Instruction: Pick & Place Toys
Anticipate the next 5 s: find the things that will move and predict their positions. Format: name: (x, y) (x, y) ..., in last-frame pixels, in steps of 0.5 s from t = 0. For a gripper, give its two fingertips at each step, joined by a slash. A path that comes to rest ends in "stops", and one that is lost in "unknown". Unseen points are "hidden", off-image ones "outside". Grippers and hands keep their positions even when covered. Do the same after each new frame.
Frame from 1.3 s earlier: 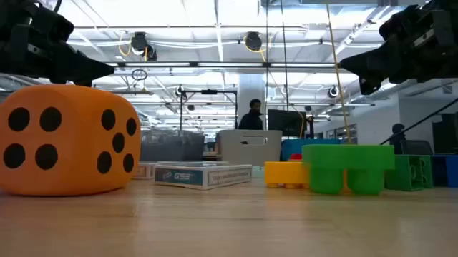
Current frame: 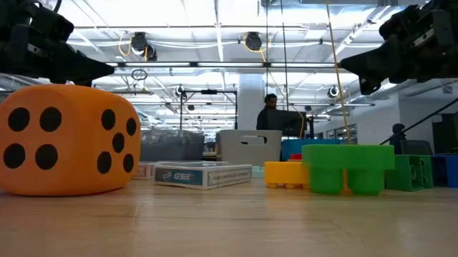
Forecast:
robot's left gripper: (115, 70)/(112, 68) (115, 70)/(112, 68) (115, 70)/(112, 68) (115, 70)/(112, 68) (115, 37)/(113, 35) (116, 26)/(115, 23) (132, 20)/(131, 7) (124, 61)/(117, 40) (24, 86)/(35, 70) (16, 126)/(35, 114) (90, 113)/(101, 91)

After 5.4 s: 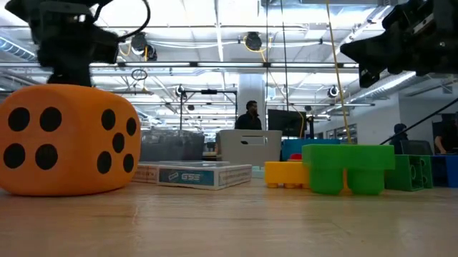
purple foam die: hidden hidden (129, 133) (140, 136) (144, 137) (156, 135) (167, 134) (172, 133) (171, 133) (170, 133) (174, 116)
teal and white card box: (205, 176) (216, 177) (224, 177) stops
robot's left gripper: (88, 116)/(92, 96) (76, 134)/(69, 123) (99, 137)/(91, 132) (118, 126)/(119, 122) (132, 143)/(130, 145) (146, 136)/(146, 136) (155, 124)/(155, 120) (154, 128)/(152, 125) (157, 128)/(156, 126) (160, 127)/(159, 124) (165, 111)/(164, 108)
robot's right gripper: (341, 57)/(341, 57) (341, 55)/(341, 55) (341, 54)/(341, 54) (341, 54)/(341, 54) (341, 33)/(341, 33) (299, 26)/(297, 33) (240, 65)/(241, 80) (203, 112)/(208, 123) (187, 123)/(192, 133) (187, 121)/(190, 129) (189, 101)/(192, 109)

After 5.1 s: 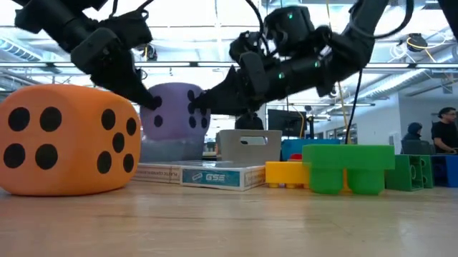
purple foam die: (175, 112) (197, 84) (218, 55) (229, 76) (239, 97) (247, 116) (245, 129) (246, 140) (246, 144) stops
robot's left gripper: (169, 104)/(168, 102) (190, 74)/(191, 73) (215, 40)/(219, 36) (235, 62)/(241, 57) (237, 88)/(243, 83) (232, 112)/(239, 108) (228, 118)/(235, 116) (225, 123)/(232, 121) (227, 121)/(234, 118) (209, 75)/(214, 69) (166, 69)/(163, 56)
robot's right gripper: (193, 96)/(196, 103) (213, 76)/(216, 81) (227, 70)/(232, 75) (236, 87)/(242, 89) (251, 108)/(256, 109) (261, 123)/(266, 122) (262, 124)/(266, 123) (266, 128)/(270, 127) (254, 115)/(259, 118) (244, 101)/(246, 104) (229, 56)/(228, 68)

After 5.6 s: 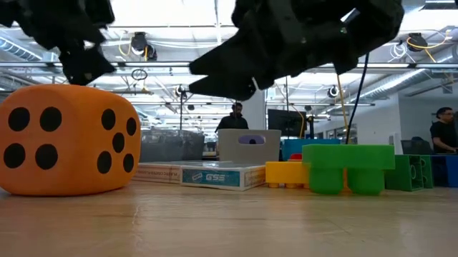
orange foam die: (67, 140) (67, 140) (67, 140) (89, 142) (132, 145) (143, 146) stops
red and white card box: (180, 172) (180, 172) (180, 172) (189, 172) (215, 171) (221, 171) stops
robot's left gripper: (115, 74)/(105, 47) (117, 73)/(83, 15) (104, 45)/outside (78, 119)/outside (158, 126)/(137, 122) (151, 93)/(137, 76) (137, 124)/(125, 116) (133, 103)/(121, 87) (128, 122)/(118, 114) (128, 134)/(115, 128) (132, 136)/(122, 132)
robot's right gripper: (190, 63)/(191, 85) (183, 32)/(186, 55) (193, 37)/(194, 58) (193, 35)/(194, 57) (193, 39)/(195, 59) (199, 61)/(201, 75) (197, 129)/(205, 130) (183, 126)/(193, 133) (178, 134)/(189, 141) (176, 134)/(187, 141) (176, 131)/(190, 134)

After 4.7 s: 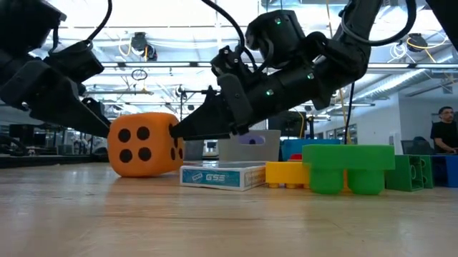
orange foam die: (145, 145) (147, 146) (146, 140) (141, 141) (135, 144) (133, 146) (137, 146) (137, 146) (137, 142) (141, 128) (152, 81)
robot's left gripper: (128, 137)/(116, 131) (131, 137)/(122, 131) (135, 120)/(123, 109) (131, 119)/(120, 105) (124, 127)/(111, 109) (112, 138)/(99, 121) (119, 140)/(108, 129) (129, 146)/(120, 139) (134, 133)/(126, 129) (140, 118)/(135, 111) (151, 70)/(148, 58)
robot's right gripper: (174, 129)/(185, 135) (175, 131)/(186, 138) (182, 141)/(187, 149) (183, 143)/(187, 149) (186, 136)/(191, 139) (181, 132)/(185, 136) (174, 128)/(178, 134) (153, 138)/(160, 143) (154, 138)/(158, 140) (155, 122)/(159, 126) (166, 78)/(168, 86)

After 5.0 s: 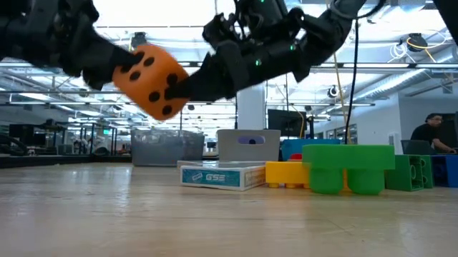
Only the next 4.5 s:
orange foam die: (152, 81) (182, 46) (202, 55) (221, 64) (240, 90) (247, 106) (247, 107) (246, 108) (242, 114) (240, 118)
robot's left gripper: (151, 70)/(148, 58) (184, 34)/(187, 25) (202, 27)/(206, 19) (218, 53)/(223, 47) (235, 86)/(241, 81) (236, 105)/(242, 100) (237, 95)/(244, 89) (231, 104)/(238, 99) (226, 106)/(234, 103) (219, 113)/(228, 111)
robot's right gripper: (166, 78)/(168, 86) (189, 58)/(193, 63) (208, 50)/(214, 52) (226, 73)/(231, 73) (250, 105)/(253, 102) (258, 125)/(260, 121) (258, 118)/(260, 114) (258, 124)/(260, 120) (255, 124)/(259, 117) (256, 130)/(259, 123)

